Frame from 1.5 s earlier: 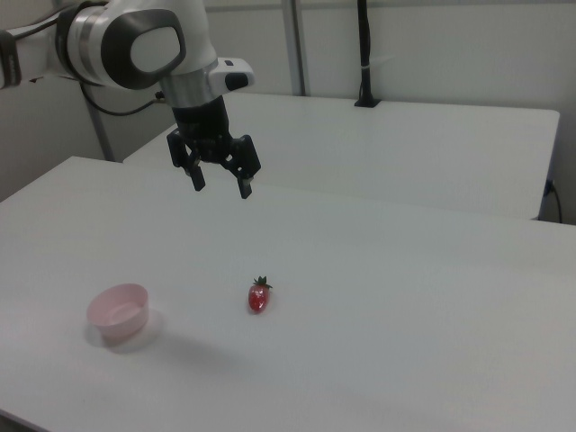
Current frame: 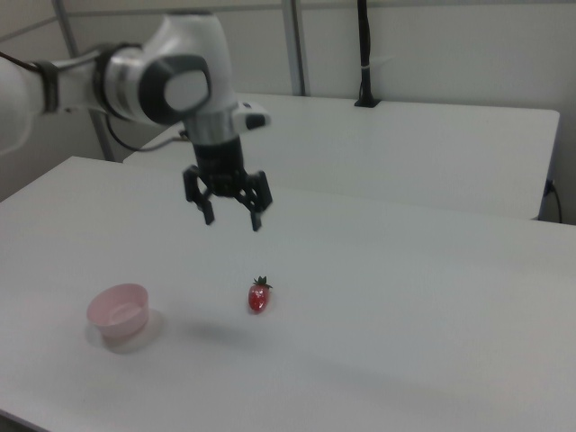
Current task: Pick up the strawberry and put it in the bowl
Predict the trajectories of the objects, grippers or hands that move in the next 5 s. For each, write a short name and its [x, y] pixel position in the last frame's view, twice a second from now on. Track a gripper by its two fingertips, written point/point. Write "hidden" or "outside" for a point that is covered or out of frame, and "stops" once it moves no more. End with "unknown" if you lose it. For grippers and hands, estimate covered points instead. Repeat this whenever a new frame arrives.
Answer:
red strawberry: [259, 296] [259, 296] [259, 296] [259, 296] [260, 296] [260, 290] [257, 257] [202, 257] [147, 257] [127, 290] [120, 312]
gripper: [256, 229]/[213, 224] [282, 275]/[242, 270] [278, 295]/[240, 289] [278, 300]/[246, 296] [273, 304]/[251, 302] [272, 302]/[253, 300] [269, 264]/[250, 263] [225, 232]/[203, 232] [159, 257]/[138, 258] [132, 303]/[111, 305] [144, 302]/[105, 303]

